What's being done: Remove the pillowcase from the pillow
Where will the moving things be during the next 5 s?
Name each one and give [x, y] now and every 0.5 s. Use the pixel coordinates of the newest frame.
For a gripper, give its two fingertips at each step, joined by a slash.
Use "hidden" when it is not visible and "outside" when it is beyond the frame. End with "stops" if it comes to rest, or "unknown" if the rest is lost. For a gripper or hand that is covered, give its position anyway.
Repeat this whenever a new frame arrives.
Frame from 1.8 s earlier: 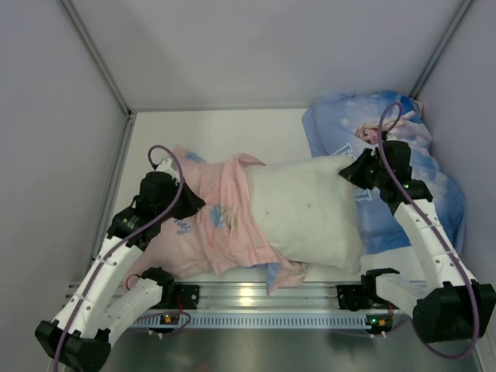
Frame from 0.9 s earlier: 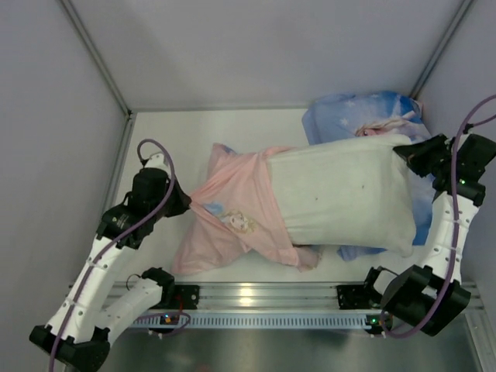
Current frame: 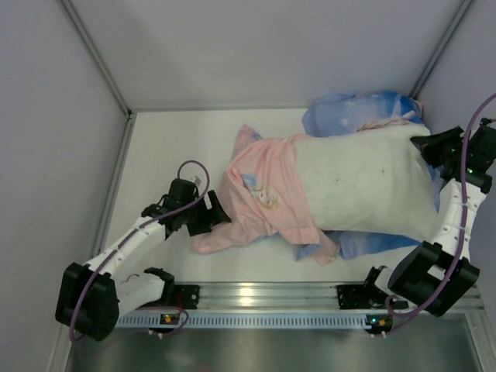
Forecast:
white pillow: [341, 186] [341, 186] [330, 181] [322, 187] [322, 188] [327, 188] [316, 192] [315, 195] stops
pink printed pillowcase: [262, 198] [262, 198] [243, 185] [213, 199] [207, 205] [205, 209] [212, 212] stops
robot's left gripper: [211, 230]/[230, 221] [221, 226]/[221, 226] [133, 183]/[133, 183] [68, 213]/[68, 213] [15, 228]/[15, 228] [106, 205]/[106, 205] [185, 192]/[211, 192] [212, 155]/[241, 158] [229, 156]/[257, 159] [233, 159]/[260, 161] [240, 166]/[240, 166]
robot's right gripper: [413, 139]/[414, 140] [413, 137]/[413, 138] [410, 137]/[410, 138] [407, 137]/[407, 137] [410, 138]/[410, 138] [397, 135]/[397, 135] [377, 152]/[380, 154] [370, 155]/[381, 162] [368, 158]/[386, 168] [372, 163]/[392, 174] [372, 167]/[387, 175]

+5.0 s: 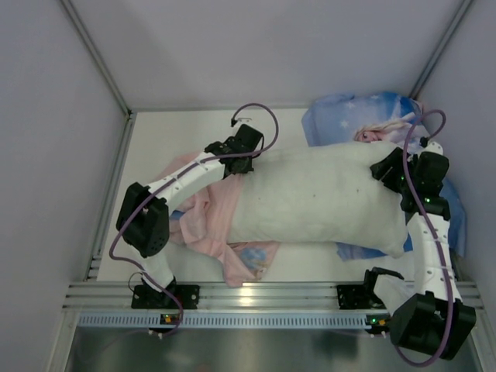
white pillow: [313, 197] [304, 200] [270, 200] [259, 197] [262, 203] [265, 204] [267, 203] [278, 204] [295, 201] [327, 169] [329, 182]
pink printed pillowcase: [209, 215] [205, 212] [180, 181] [167, 185] [162, 203] [161, 208] [164, 206] [171, 206] [175, 212] [197, 202] [201, 207]
robot's left gripper: [240, 166]/[240, 166] [238, 158]/[238, 158] [221, 138]/[221, 138] [208, 142]/[208, 142] [203, 153]/[203, 153] [205, 158]/[205, 158] [202, 154]/[202, 154] [148, 160]/[148, 160] [152, 176]/[152, 176] [146, 173]/[146, 173] [200, 181]/[223, 171]
robot's right gripper: [372, 167]/[386, 175] [365, 176]/[365, 176] [353, 201]/[353, 201] [349, 205]/[359, 207] [334, 182]/[354, 193] [328, 179]/[332, 181] [342, 171]/[343, 172] [361, 178]/[361, 179] [386, 169]/[386, 169] [419, 129]/[420, 130] [416, 144]/[416, 145]

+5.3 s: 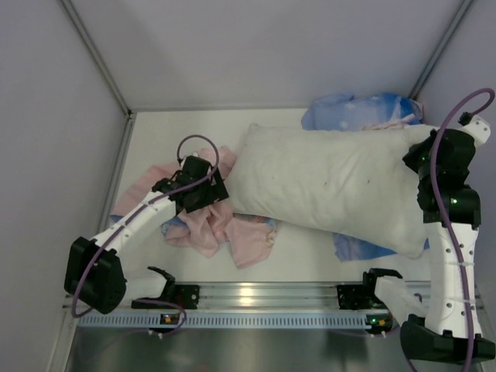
white pillow: [329, 184] [329, 184] [329, 184] [332, 187] [303, 188] [219, 195] [177, 195] stops
pink printed pillowcase: [197, 206] [195, 205] [191, 205] [164, 206] [176, 200] [188, 194] [227, 212] [249, 194] [247, 197] [243, 200] [260, 196]
robot's left gripper: [202, 205]/[226, 196] [207, 231]/[232, 222] [218, 226]/[219, 226] [166, 162]/[166, 161] [187, 133]/[188, 133] [210, 123]/[210, 123] [236, 109]/[237, 109] [284, 101]/[284, 101] [297, 108]/[297, 108] [303, 118]/[304, 118] [240, 107]/[265, 99]
robot's right gripper: [414, 147]/[415, 147] [411, 148]/[411, 148] [411, 146]/[411, 147] [428, 150]/[428, 150] [384, 154]/[385, 154] [260, 159]/[267, 159] [278, 168]/[302, 163] [300, 209]/[316, 196] [269, 199]/[285, 185] [231, 190]/[250, 179] [271, 163]/[271, 163]

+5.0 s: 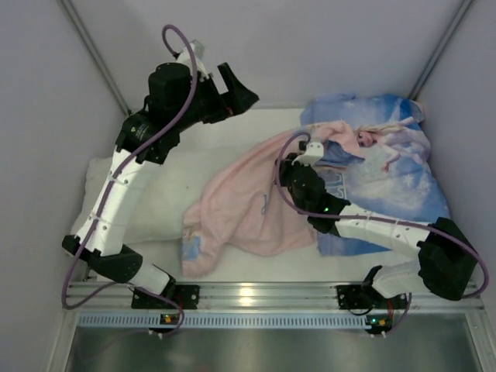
white pillow: [177, 195] [177, 198] [177, 198] [177, 198] [161, 176] [151, 179] [142, 182] stops
pink printed pillowcase: [262, 195] [298, 161] [312, 148] [320, 165] [304, 170] [291, 172] [278, 173] [271, 180] [269, 183] [257, 179] [231, 175]
robot's left gripper: [231, 106]/[257, 97] [200, 159]/[228, 153] [237, 192]/[237, 192] [256, 222]/[256, 222] [201, 155]/[201, 155] [183, 147]/[183, 147] [167, 145]/[167, 145] [197, 154]/[207, 147] [213, 164]/[230, 157] [222, 181]/[241, 176] [217, 179]/[236, 175]
robot's right gripper: [277, 159]/[277, 159] [318, 92]/[318, 92] [326, 86]/[326, 86] [334, 91]/[334, 91] [302, 103]/[302, 103] [271, 84]/[271, 84] [261, 114]/[261, 114] [250, 166]/[270, 160] [278, 171]/[303, 167] [259, 177]/[280, 173] [230, 169]/[251, 165]

